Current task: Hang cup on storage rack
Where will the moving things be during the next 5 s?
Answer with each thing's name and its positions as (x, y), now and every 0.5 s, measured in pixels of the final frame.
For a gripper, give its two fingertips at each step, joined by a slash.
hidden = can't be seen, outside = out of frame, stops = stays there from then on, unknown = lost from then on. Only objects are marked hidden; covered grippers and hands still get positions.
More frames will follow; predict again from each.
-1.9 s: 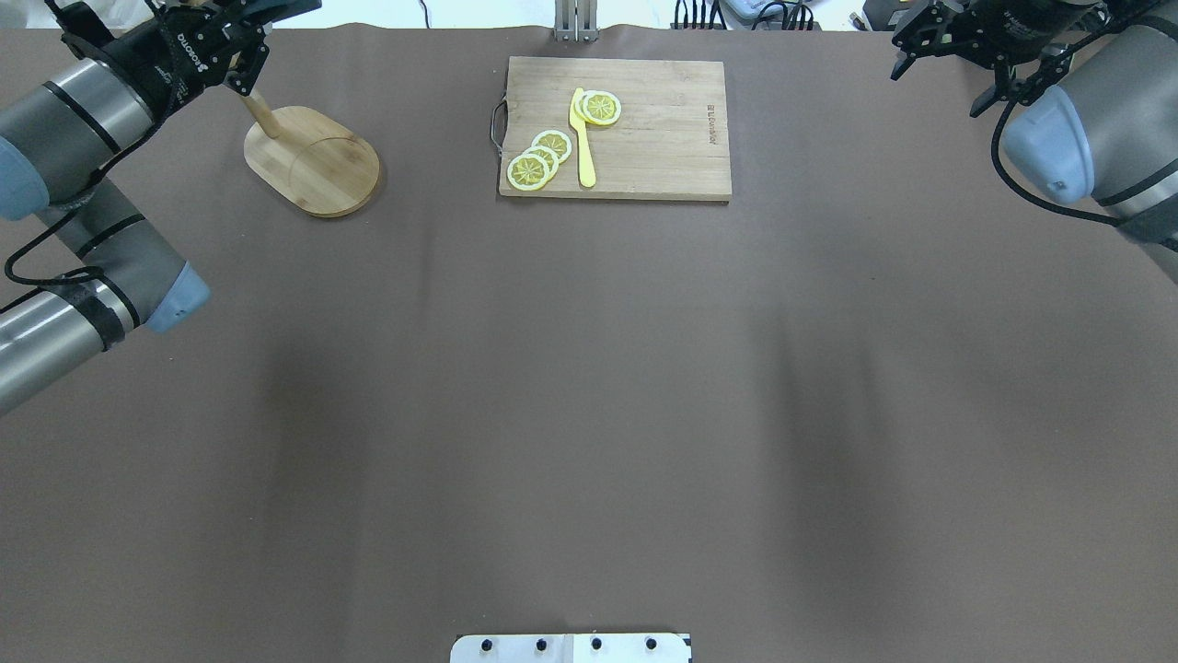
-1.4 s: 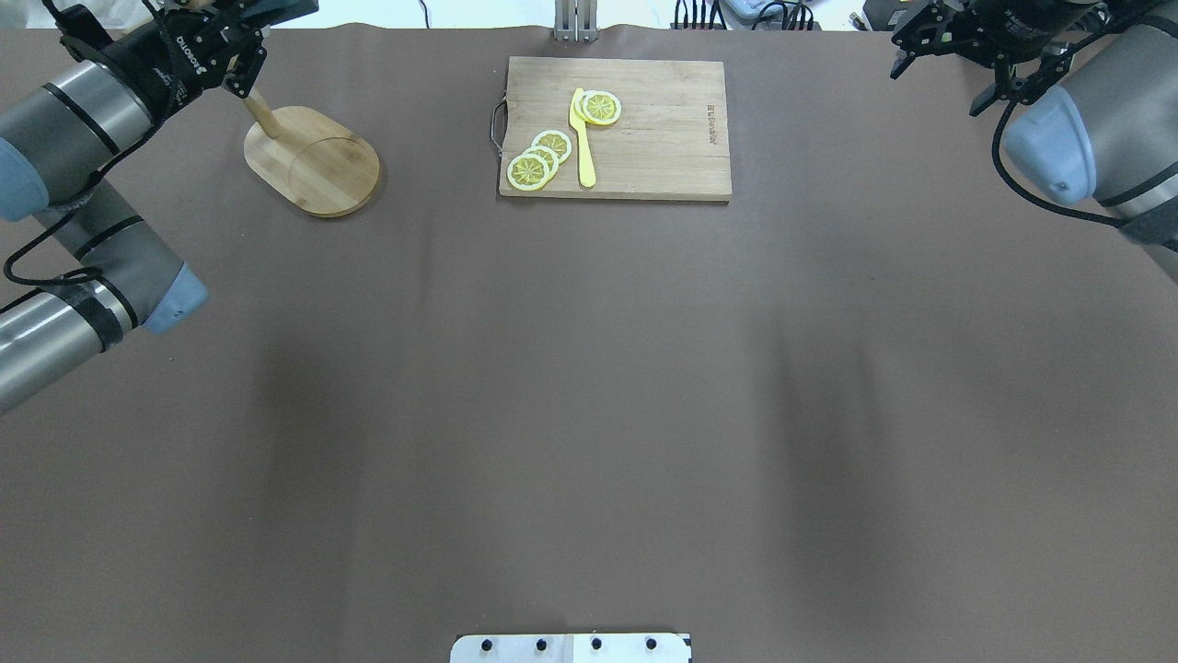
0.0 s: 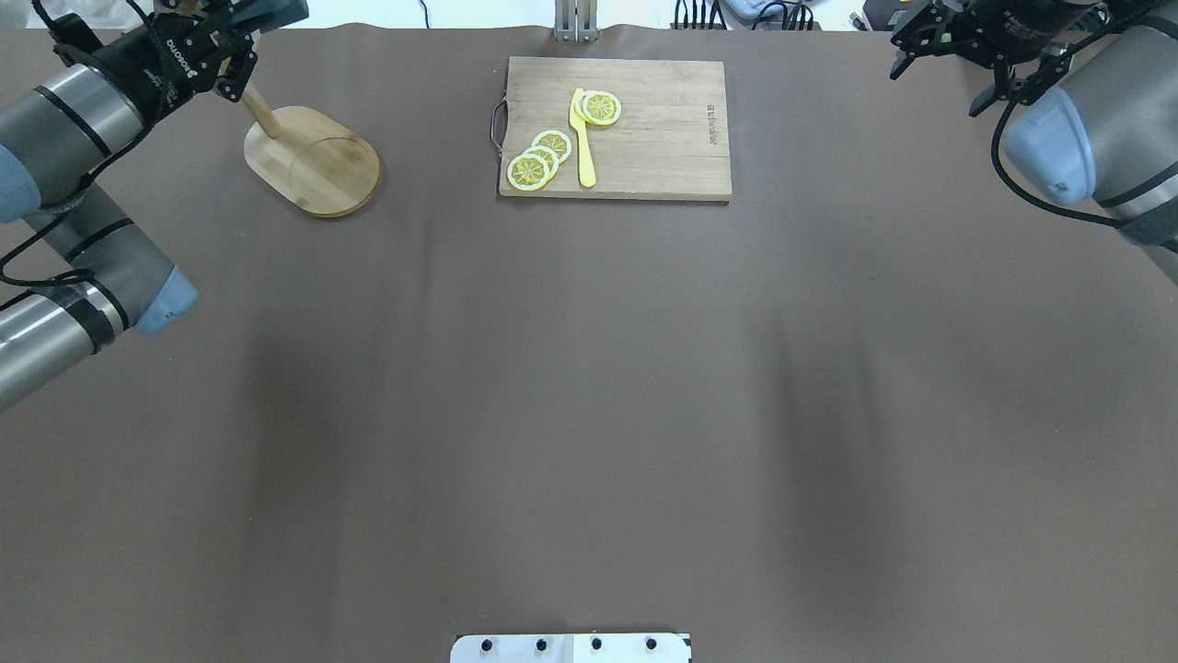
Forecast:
robot's left gripper: (271, 9)/outside (268, 12)/outside (268, 6)/outside outside (258, 3)/outside (257, 3)/outside (255, 6)/outside (250, 6)/outside (238, 18)/outside (198, 30)/outside outside

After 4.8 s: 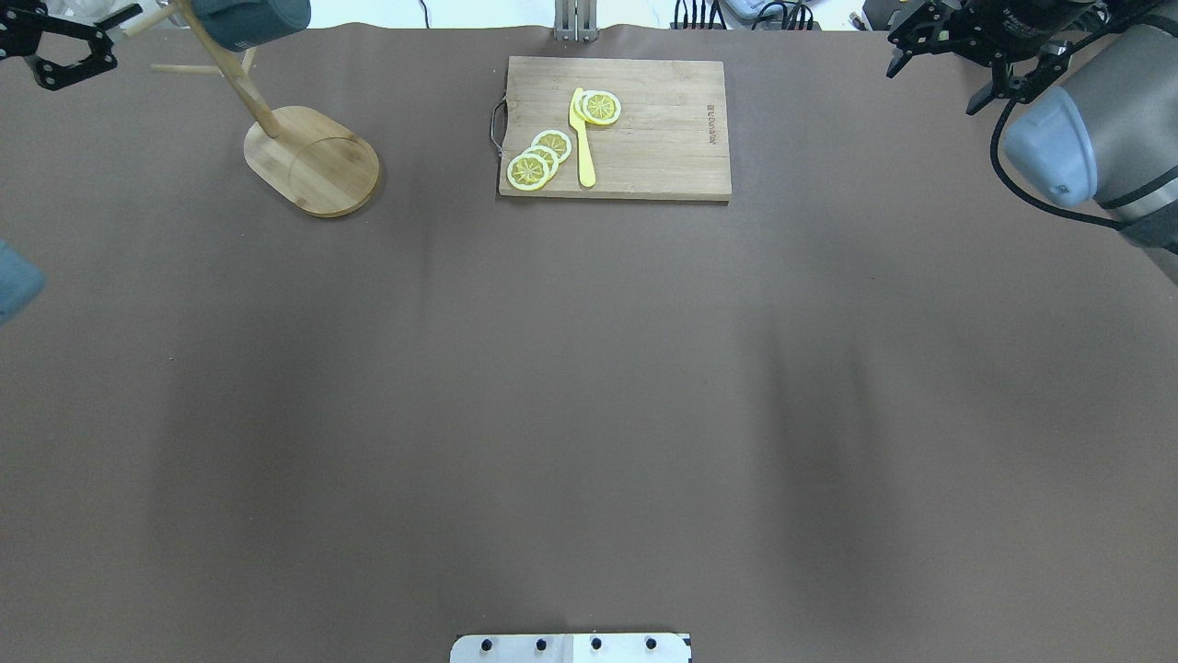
robot's left gripper: (137, 2)/outside outside outside outside outside outside outside outside outside outside outside
robot's right gripper: (893, 76)/(967, 108) (894, 77)/(968, 109) (905, 81)/(981, 111) (943, 78)/(1022, 103) (1004, 73)/(1091, 85) (1134, 96)/outside outside outside outside outside outside

